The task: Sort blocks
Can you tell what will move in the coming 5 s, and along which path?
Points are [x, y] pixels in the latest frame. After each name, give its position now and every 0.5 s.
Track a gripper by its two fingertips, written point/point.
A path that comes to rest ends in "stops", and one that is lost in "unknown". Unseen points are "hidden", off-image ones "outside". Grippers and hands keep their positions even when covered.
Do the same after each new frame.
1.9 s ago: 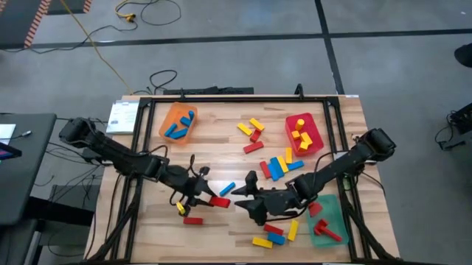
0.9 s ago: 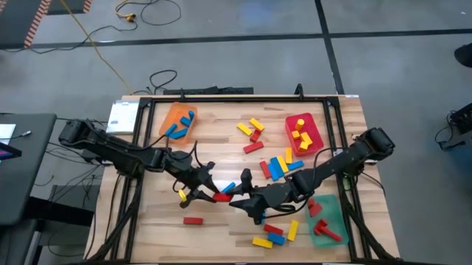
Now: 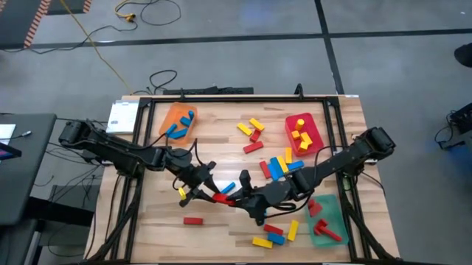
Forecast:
red block: [223, 199] [249, 211] hidden hidden hidden hidden hidden hidden hidden hidden hidden
robot's left gripper: [221, 194]/[217, 200] [224, 186]/[219, 197] [224, 182]/[220, 193] [236, 188]/[231, 198] [245, 192]/[240, 202] [233, 190]/[231, 200] [231, 187]/[229, 198] [235, 209]/[229, 220] [238, 224]/[232, 235] [242, 237]/[236, 248] [253, 242]/[248, 253]
robot's right gripper: [229, 206]/[227, 201] [251, 214]/[249, 211] [288, 217]/[287, 213] [312, 226]/[312, 222] [324, 231]/[325, 227] [329, 230]/[330, 226] [333, 229]/[334, 226] [333, 229]/[334, 224] [331, 231]/[334, 222] [329, 233]/[334, 221] [325, 234]/[329, 222]

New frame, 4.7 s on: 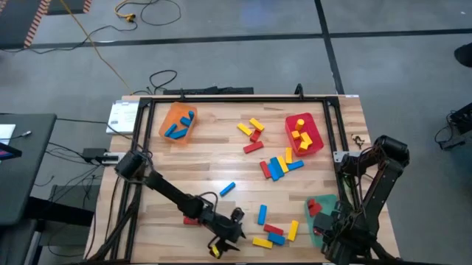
yellow block: [263, 242] [263, 242] [263, 242] [261, 242] [259, 242] [257, 241] [255, 231] [253, 221] [251, 211] [253, 215] [253, 218]
robot's left gripper: [245, 241]/[239, 252] [255, 236]/[251, 248] [256, 238]/[252, 249] [261, 240]/[258, 251] [261, 239]/[260, 244] [255, 237]/[254, 242] [255, 212]/[254, 217] [247, 202]/[248, 206] [248, 208]/[248, 212] [248, 213]/[249, 216] [249, 215]/[249, 219]
robot's right gripper: [328, 234]/[332, 222] [325, 234]/[329, 222] [323, 233]/[327, 221] [321, 232]/[325, 220] [320, 232]/[324, 220] [314, 228]/[317, 216] [280, 232]/[282, 219] [265, 215]/[269, 202] [257, 214]/[262, 201] [254, 218]/[258, 205] [251, 223]/[253, 214]

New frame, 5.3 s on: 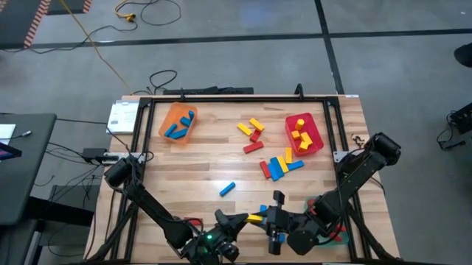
yellow block: [252, 219] [251, 217] [251, 217] [251, 219] [252, 216] [264, 188] [291, 133] hidden [299, 131] [303, 133] [304, 137]
robot's left gripper: [248, 215]/[248, 218] [247, 213]/[248, 217] [247, 213]/[247, 217] [245, 212]/[245, 216] [242, 210]/[243, 215] [230, 195]/[231, 200] [219, 184]/[221, 190] [225, 164]/[226, 170] [248, 164]/[248, 171] [251, 166]/[250, 174] [252, 167]/[251, 175]
robot's right gripper: [252, 223]/[253, 216] [252, 224]/[253, 217] [252, 223]/[253, 217] [254, 224]/[254, 221] [255, 222]/[255, 218] [265, 191]/[266, 188] [291, 136]/[292, 134] [300, 116]/[302, 114] [303, 116]/[305, 113] [311, 123]/[313, 121] [314, 131]/[316, 129]

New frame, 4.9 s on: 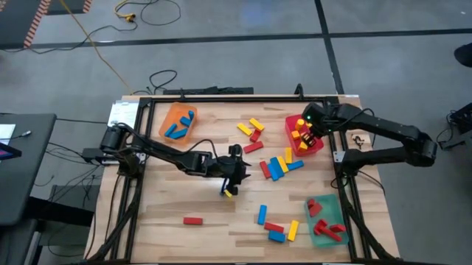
robot's left gripper: [251, 166]/[251, 174] [257, 173]/[255, 182] [254, 173]/[253, 181] [254, 173]/[252, 182] [254, 173]/[252, 182] [254, 173]/[252, 182] [254, 171]/[253, 179] [254, 162]/[253, 170] [250, 144]/[251, 152] [239, 141]/[240, 148] [227, 160]/[227, 167]
robot's right gripper: [314, 131]/[316, 129] [314, 132]/[315, 130] [312, 135]/[313, 134] [309, 138]/[311, 136] [310, 140]/[312, 138] [307, 141]/[312, 136] [302, 140]/[308, 133] [295, 140]/[301, 133] [285, 165]/[288, 156] [284, 183]/[286, 173] [277, 194]/[279, 184]

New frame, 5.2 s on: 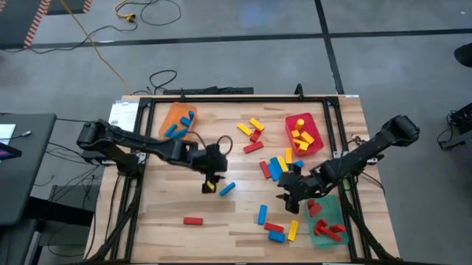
robot's left gripper: [226, 169]/[225, 177] [227, 174]/[227, 182] [224, 181]/[224, 189] [232, 175]/[231, 183] [235, 174]/[234, 183] [234, 175]/[233, 183] [234, 174]/[233, 183] [230, 175]/[230, 183] [215, 183]/[213, 191] [194, 182]/[193, 191] [186, 176]/[186, 185]
robot's right gripper: [276, 197]/[278, 186] [275, 201]/[276, 190] [274, 202]/[274, 190] [270, 197]/[272, 185] [270, 198]/[272, 186] [270, 198]/[271, 186] [269, 198]/[271, 186] [269, 197]/[271, 185] [269, 197]/[271, 185] [268, 197]/[270, 184] [265, 195]/[268, 183]

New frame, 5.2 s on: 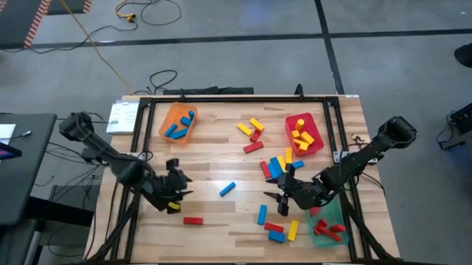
robot's left gripper: [193, 181]/[193, 190] [215, 193]/[216, 201] [221, 190]/[224, 197] [222, 190]/[225, 197] [223, 189]/[226, 196] [223, 189]/[224, 191] [228, 197]/[230, 207] [230, 187]/[236, 200] [232, 185]/[237, 197] [233, 190]/[234, 195] [230, 190]/[230, 193]
robot's right gripper: [264, 193]/[266, 182] [263, 191]/[266, 180] [264, 191]/[267, 179] [264, 190]/[267, 179] [265, 189]/[268, 178] [265, 189]/[268, 178] [265, 189]/[268, 178] [265, 190]/[268, 179] [265, 190]/[268, 179] [265, 189]/[268, 178] [251, 194]/[254, 183]

